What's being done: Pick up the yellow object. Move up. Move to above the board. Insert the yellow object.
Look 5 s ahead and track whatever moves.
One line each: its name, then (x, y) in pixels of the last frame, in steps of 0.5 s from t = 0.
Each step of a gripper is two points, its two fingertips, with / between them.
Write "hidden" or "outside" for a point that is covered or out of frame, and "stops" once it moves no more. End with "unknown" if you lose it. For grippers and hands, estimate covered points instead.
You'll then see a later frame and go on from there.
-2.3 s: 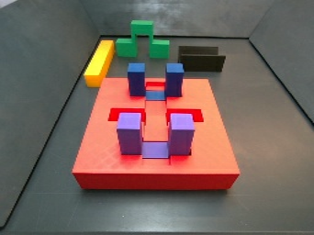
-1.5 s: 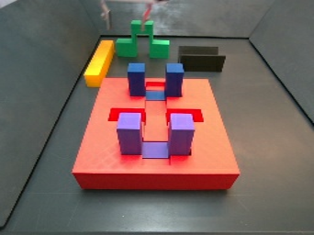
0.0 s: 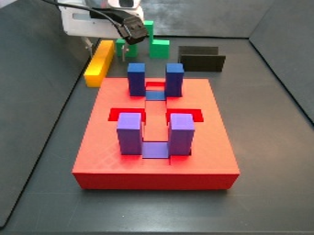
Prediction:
yellow bar: (100, 63) (100, 63) (100, 63) (104, 63) (104, 63) (105, 62) (103, 48) (91, 5) hidden hidden hidden
gripper: (122, 59)/(93, 58) (121, 60)/(92, 59) (121, 60)/(92, 59) (113, 60)/(100, 59) (113, 59)/(100, 58) (113, 59)/(100, 58) (112, 47)/(98, 46) (104, 2)/(88, 2) outside outside outside

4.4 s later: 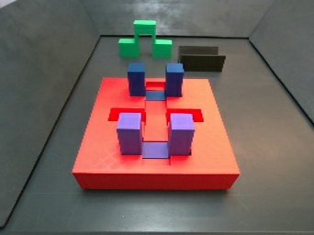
yellow bar: hidden hidden hidden hidden (130, 21) (136, 40) (142, 59) (147, 69) (152, 77) (152, 79) (150, 82)
gripper: outside outside outside outside outside (154, 31)/(128, 27) (154, 44)/(130, 42) (159, 60)/(136, 60) (165, 60)/(140, 61) (164, 62)/(140, 63) (162, 69)/(139, 69)

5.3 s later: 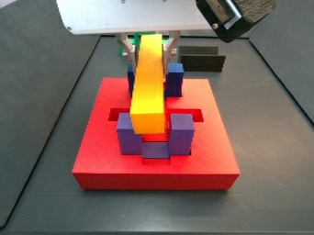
yellow bar: (149, 85) (160, 87) (160, 87) (158, 89) (157, 89) (156, 90) (156, 91) (156, 91) (155, 92) (154, 93) (155, 97)
gripper: (162, 70)/(139, 71) (171, 72)/(147, 73) (170, 73)/(147, 74) (170, 72)/(146, 73) (167, 74)/(144, 75) (166, 75)/(143, 76) (165, 75)/(142, 76) (163, 76)/(140, 77) (165, 77)/(142, 78) (166, 77)/(142, 78) (164, 82)/(141, 82)

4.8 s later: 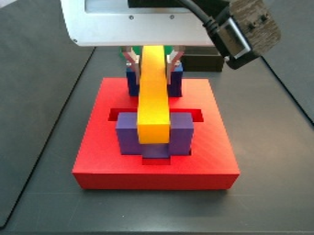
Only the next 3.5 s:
yellow bar: (154, 95) (158, 100) (160, 105) (156, 110) (155, 116) (155, 119) (156, 121) (156, 123)
gripper: (164, 80)/(141, 80) (168, 86)/(145, 86) (169, 90)/(147, 90) (165, 95)/(144, 94) (164, 100)/(143, 99) (164, 103)/(143, 102) (165, 104)/(145, 104) (165, 107)/(145, 106)

